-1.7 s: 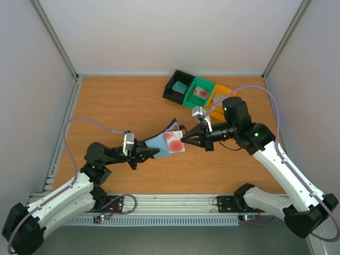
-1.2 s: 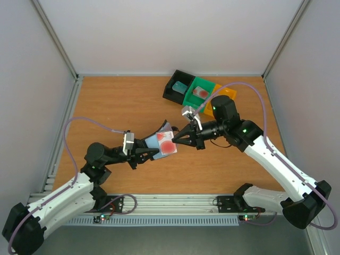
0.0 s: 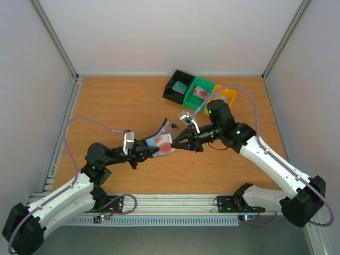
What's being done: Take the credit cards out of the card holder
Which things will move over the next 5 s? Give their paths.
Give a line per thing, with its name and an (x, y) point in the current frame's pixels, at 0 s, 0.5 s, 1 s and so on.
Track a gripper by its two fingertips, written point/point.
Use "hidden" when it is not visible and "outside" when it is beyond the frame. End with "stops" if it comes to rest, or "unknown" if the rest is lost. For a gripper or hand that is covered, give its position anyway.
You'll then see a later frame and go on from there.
black card holder: (160, 139) (158, 139) (156, 138) (162, 137) (183, 137) (181, 142) stops
white card with red circles: (164, 144) (169, 140) (177, 134) (183, 130) (184, 131) (183, 131) (175, 137) (165, 150) (164, 149) (145, 122) (138, 114)
robot's left gripper: (158, 146)/(158, 148) (158, 146)/(158, 147) (157, 145)/(157, 146) (158, 142)/(158, 142) (185, 137)/(186, 137) (168, 139)/(175, 138) (143, 127)/(153, 129) (153, 138)/(150, 155) (158, 150)/(158, 150) (141, 116)/(141, 116) (132, 115)/(132, 115)
robot's right gripper: (172, 146)/(171, 144) (173, 146)/(173, 145) (179, 141)/(179, 141) (191, 133)/(191, 133) (192, 133)/(192, 133) (189, 133)/(189, 133) (183, 134)/(184, 134) (169, 152)/(169, 151) (167, 153)/(167, 152) (172, 139)/(171, 124) (148, 129)/(144, 118)

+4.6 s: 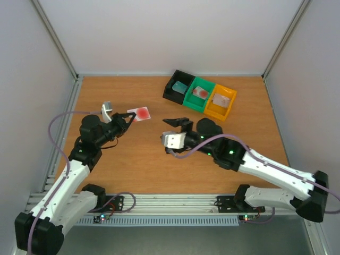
white card with red circles: (139, 114) (138, 114) (137, 114) (137, 114) hidden (200, 93) (200, 94) hidden hidden (201, 92) (201, 92)
robot's left gripper: (134, 114)/(134, 114) (132, 115)/(132, 115) (132, 115)/(132, 115) (133, 115)/(133, 114) (125, 134)/(129, 119) (114, 136)/(126, 126) (117, 138)/(128, 128) (118, 138)/(129, 128) (118, 138)/(130, 128) (118, 139)/(130, 128) (124, 140)/(136, 132)
robot's right gripper: (163, 135)/(162, 121) (146, 128)/(142, 117) (141, 119)/(139, 115) (140, 115)/(140, 115) (179, 77)/(179, 77) (202, 84)/(202, 84) (201, 88)/(201, 88) (202, 91)/(203, 88) (202, 95)/(203, 86) (193, 87)/(200, 70) (188, 133)/(199, 126)

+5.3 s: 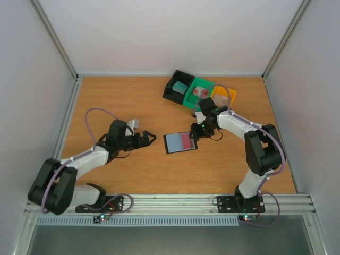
black card holder: (181, 142) (181, 142) (180, 142) (178, 142) (182, 143) (183, 143) (183, 144) (185, 144) (185, 145) (184, 141) (183, 131)
white card with red circles: (187, 141) (187, 141) (186, 141) (180, 140) hidden hidden hidden (181, 144) (180, 145) (178, 141) (177, 131)
robot's left gripper: (143, 141)/(156, 137) (156, 143)/(168, 139) (160, 140)/(172, 137) (165, 138)/(174, 136) (168, 141)/(168, 141) (168, 142)/(168, 142) (168, 142)/(168, 142) (166, 143)/(168, 143) (160, 143)/(168, 143) (159, 142)/(170, 142) (162, 130)/(171, 134)
robot's right gripper: (191, 138)/(195, 135) (187, 145)/(191, 140) (187, 144)/(192, 141) (182, 142)/(185, 140) (180, 138)/(183, 137) (176, 143)/(185, 136) (173, 146)/(182, 137) (177, 142)/(181, 138) (178, 143)/(183, 141) (178, 138)/(181, 136) (181, 127)/(184, 125)

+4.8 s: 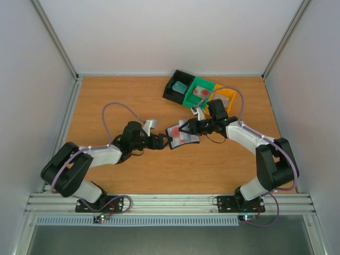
black card holder: (182, 135) (183, 120) (181, 118) (180, 121) (176, 125) (179, 129) (179, 131) (180, 133) (181, 133) (180, 131) (180, 131)
white card with red circles: (177, 135) (178, 120) (176, 119) (176, 122) (172, 129) (174, 133) stops
robot's left gripper: (161, 137)/(172, 139) (161, 126)/(169, 130) (169, 119)/(174, 124) (172, 125)/(173, 126) (165, 131)/(166, 131) (169, 136)/(170, 136) stops
robot's right gripper: (180, 131)/(183, 129) (183, 118)/(186, 114) (182, 116)/(184, 112) (183, 120)/(186, 113) (198, 117)/(202, 110) (183, 135)/(184, 130) (180, 134)/(180, 134) (181, 135)/(181, 135) (185, 137)/(185, 134) (182, 137)/(182, 135) (181, 135)/(181, 135)

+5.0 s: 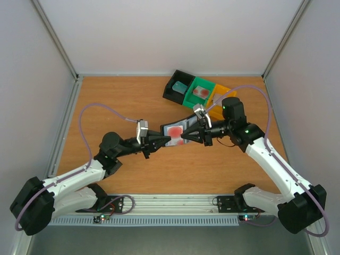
black card holder: (180, 131) (182, 133) (181, 132) (161, 137) (158, 146) stops
white card with red circles: (175, 135) (178, 138) (183, 134) (196, 121) (197, 125) (178, 140) (169, 154) (167, 158) (155, 142) (142, 124) (134, 113)
robot's left gripper: (170, 136)/(170, 137) (171, 138)/(171, 139) (170, 136)/(170, 137) (156, 138)/(157, 138) (142, 147)/(151, 144) (136, 126)/(146, 131) (157, 145)/(156, 161) (160, 154)/(160, 155) (155, 129)/(155, 129) (130, 111)/(130, 111) (128, 114)/(128, 114)
robot's right gripper: (182, 136)/(182, 135) (184, 138)/(184, 137) (189, 135)/(189, 135) (202, 122)/(202, 122) (202, 126)/(202, 126) (184, 139)/(184, 139) (170, 155)/(170, 155) (168, 157)/(168, 156) (176, 144)/(175, 131) (147, 138)/(144, 124) (138, 124)/(135, 114)

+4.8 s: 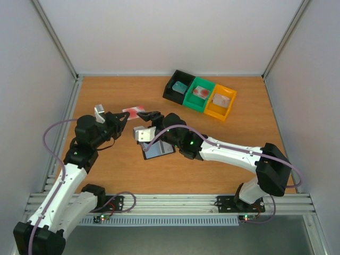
white card with red circles: (134, 113) (135, 113) (137, 113) hidden (200, 94) (199, 93) hidden hidden (201, 92) stops
robot's left gripper: (128, 113)/(128, 113) (128, 115)/(128, 115) (126, 125)/(129, 111) (114, 144)/(126, 133) (113, 145)/(126, 134) (114, 145)/(126, 134) (114, 144)/(126, 133) (115, 146)/(127, 134) (117, 143)/(129, 132) (126, 148)/(138, 140) (135, 148)/(147, 141)
robot's right gripper: (139, 127)/(135, 115) (135, 117)/(133, 113) (140, 110)/(140, 110) (193, 80)/(193, 80) (203, 88)/(203, 88) (201, 85)/(201, 85) (201, 89)/(201, 85) (201, 95)/(201, 82) (197, 86)/(203, 69) (168, 124)/(174, 117) (165, 140)/(171, 136)

